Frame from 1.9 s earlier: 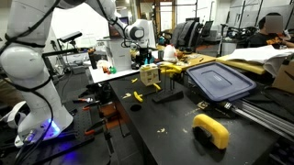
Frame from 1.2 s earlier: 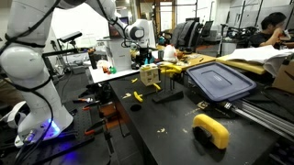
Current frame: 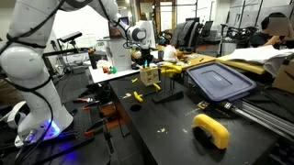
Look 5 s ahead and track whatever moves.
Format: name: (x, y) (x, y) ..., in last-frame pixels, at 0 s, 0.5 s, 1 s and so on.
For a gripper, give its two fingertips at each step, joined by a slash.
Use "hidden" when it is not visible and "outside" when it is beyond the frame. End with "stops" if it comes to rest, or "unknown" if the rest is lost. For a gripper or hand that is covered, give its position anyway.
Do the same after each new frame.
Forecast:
gripper: (145, 68)/(149, 67) (147, 68)/(148, 68) (149, 66)/(150, 66) (152, 60)/(153, 60) (152, 61)/(153, 61) (154, 61)/(154, 61) (153, 61)/(153, 61) (150, 63)/(151, 63) stops

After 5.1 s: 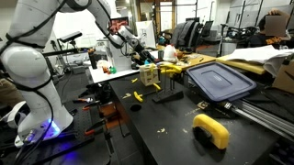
gripper: (150, 62)/(153, 61) (153, 59)/(154, 57) (158, 56)/(155, 53) (158, 60)/(152, 57) (158, 70)/(149, 66) (156, 72)/(147, 68) (154, 72)/(145, 66) (153, 70)/(149, 68) (153, 68)/(152, 67) (158, 63)/(157, 62) (156, 54)/(154, 54)

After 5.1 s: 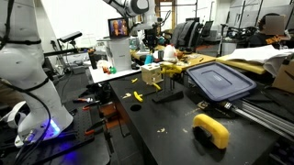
gripper: (154, 53)/(152, 53) (149, 54)/(147, 55) (146, 60)/(144, 60) (145, 63)/(144, 64) (143, 63)/(143, 62) (147, 64)/(147, 64) (148, 69)/(149, 68) (149, 72)/(150, 72) (150, 74)/(152, 74) (154, 75)/(156, 75) (157, 76)/(159, 77)

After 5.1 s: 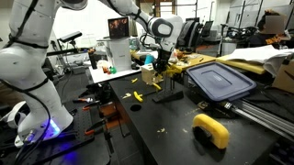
yellow T-handle hex key: (164, 77) (163, 75) (162, 73) (158, 70) (157, 70) (157, 69) (157, 66) (156, 69) (157, 72) (157, 76) (157, 75)
gripper: (157, 76)/(159, 76) (157, 76)/(159, 76) (159, 72)/(161, 71) (155, 69)/(157, 69) (153, 70)/(155, 70) (153, 69)/(155, 68) (154, 66)/(156, 65) (154, 68)/(155, 67) (154, 74)/(156, 73) stops

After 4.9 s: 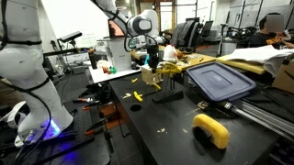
yellow T-handle hex key: (157, 75) (157, 74) (157, 76) (156, 78) (156, 81) (157, 81) (159, 81) (160, 80) stops
gripper: (155, 73)/(156, 72) (155, 72)/(155, 71) (155, 73)/(155, 73) (155, 78)/(155, 77) (154, 81)/(154, 81) (155, 82)/(155, 81) (157, 80)/(157, 80) (158, 81)/(158, 80) stops

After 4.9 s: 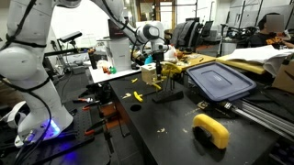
gripper: (159, 80)/(159, 80) (160, 80)/(160, 80) (159, 82)/(159, 81) (159, 83)/(159, 82) (158, 82)/(158, 82) (158, 78)/(159, 77) (154, 72)/(155, 70) (150, 62)/(149, 59) (144, 48)/(141, 45) (136, 36)/(132, 34) (133, 37)/(129, 34)

